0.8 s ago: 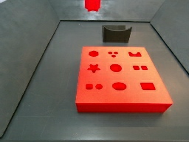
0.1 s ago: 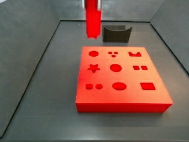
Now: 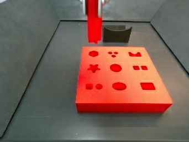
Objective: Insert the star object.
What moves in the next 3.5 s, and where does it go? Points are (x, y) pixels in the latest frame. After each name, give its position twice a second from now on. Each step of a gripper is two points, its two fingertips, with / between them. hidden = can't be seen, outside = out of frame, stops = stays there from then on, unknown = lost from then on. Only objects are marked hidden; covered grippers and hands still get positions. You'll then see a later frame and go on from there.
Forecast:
red star peg: (95, 21) (96, 33) (98, 45) (96, 51) (94, 56) (94, 58) hidden hidden
gripper: (101, 17)/(85, 15) (106, 41)/(93, 38) (102, 45)/(90, 40) (99, 49)/(87, 44) (96, 54)/(85, 49) (96, 58)/(86, 52) (95, 61)/(85, 55) (94, 69)/(85, 63)

